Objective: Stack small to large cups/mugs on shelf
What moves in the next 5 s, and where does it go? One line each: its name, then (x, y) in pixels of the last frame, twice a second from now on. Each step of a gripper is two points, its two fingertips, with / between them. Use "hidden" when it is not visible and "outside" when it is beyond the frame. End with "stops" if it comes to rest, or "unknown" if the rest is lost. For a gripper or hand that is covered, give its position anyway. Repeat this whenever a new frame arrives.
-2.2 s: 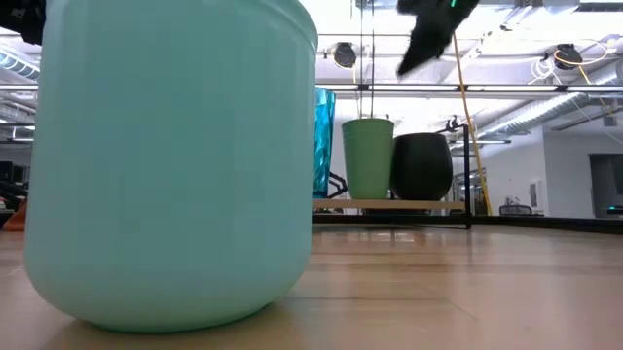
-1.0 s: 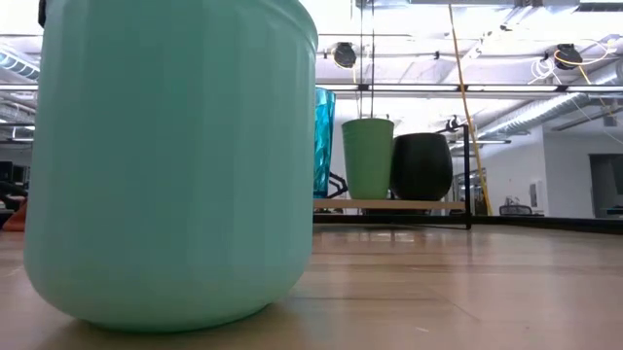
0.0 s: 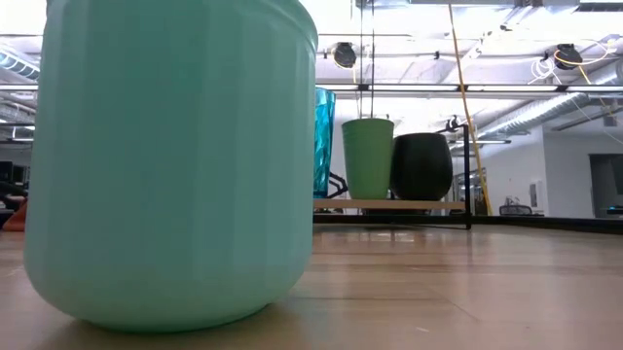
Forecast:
robot's left gripper: outside outside outside outside outside outside outside outside (25, 10)/outside outside outside

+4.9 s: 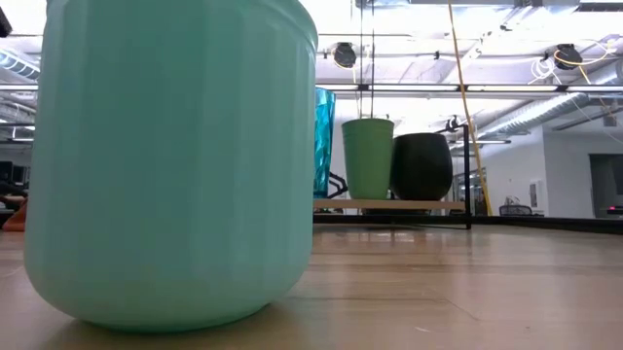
robot's left gripper: outside outside outside outside outside outside outside outside outside (140, 15)/(140, 15) outside

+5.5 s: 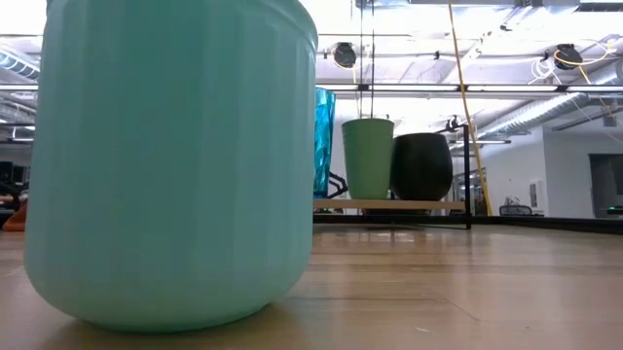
robot's left gripper: (225, 23)/(225, 23) (242, 47)/(242, 47) (247, 80)/(247, 80) (251, 99)/(251, 99) (245, 115)/(245, 115) (252, 123)/(252, 123) (251, 135)/(251, 135) (251, 140)/(251, 140) (251, 145)/(251, 145) (253, 149)/(253, 149) (252, 150)/(252, 149)

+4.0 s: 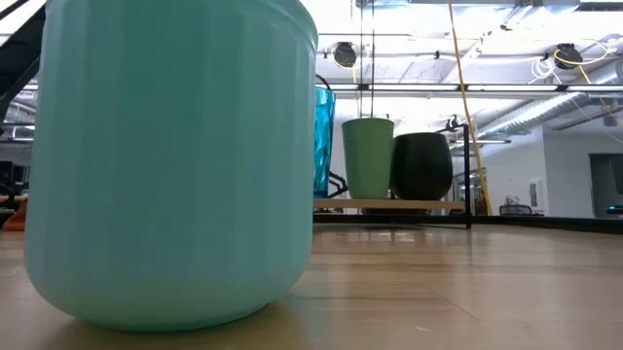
robot's left gripper: (251, 145)/(251, 145) (253, 149)/(253, 149) (252, 150)/(252, 149) (252, 150)/(252, 149) (250, 150)/(251, 148) (249, 148)/(251, 145) (259, 126)/(265, 121) (274, 40)/(283, 28) outside outside outside

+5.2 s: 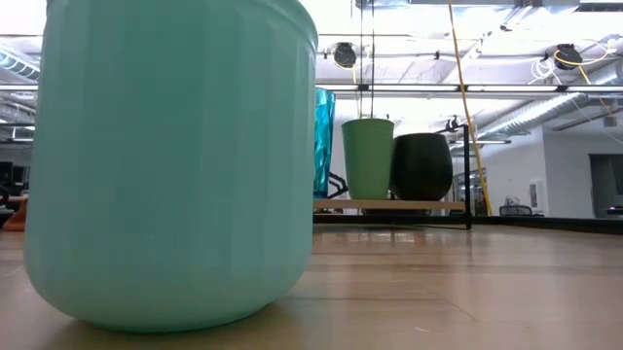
robot's right gripper: outside outside outside outside outside outside outside outside outside outside/(309, 10) outside/(251, 59)

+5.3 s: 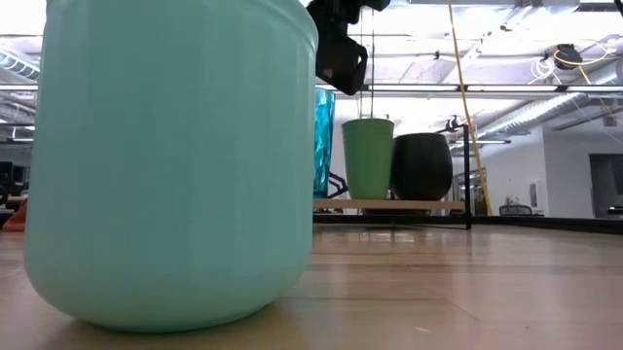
mint green ribbed cup: (173, 154) (173, 154) (134, 143) (127, 139) (127, 136) (151, 92) (156, 20) hidden hidden hidden (319, 3)
robot's right gripper: (228, 4)/(250, 77) (231, 3)/(253, 77) (190, 10)/(225, 105) (184, 46)/(223, 136) (202, 79)/(224, 131) (225, 123)/(225, 125) (214, 45)/(214, 45) outside outside outside (323, 9)/(323, 9)

